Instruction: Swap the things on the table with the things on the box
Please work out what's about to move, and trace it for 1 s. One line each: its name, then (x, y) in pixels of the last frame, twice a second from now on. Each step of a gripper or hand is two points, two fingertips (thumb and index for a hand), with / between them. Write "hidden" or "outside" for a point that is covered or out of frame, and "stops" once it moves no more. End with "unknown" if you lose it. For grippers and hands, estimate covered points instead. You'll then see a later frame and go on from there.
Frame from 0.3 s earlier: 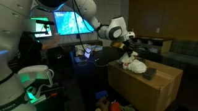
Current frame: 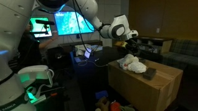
human hand: (55, 32)/(58, 32) (45, 27)/(48, 27) (35, 25)/(39, 25)
gripper: (135, 56)/(128, 54) (137, 53)/(128, 52) (129, 51)/(119, 49)

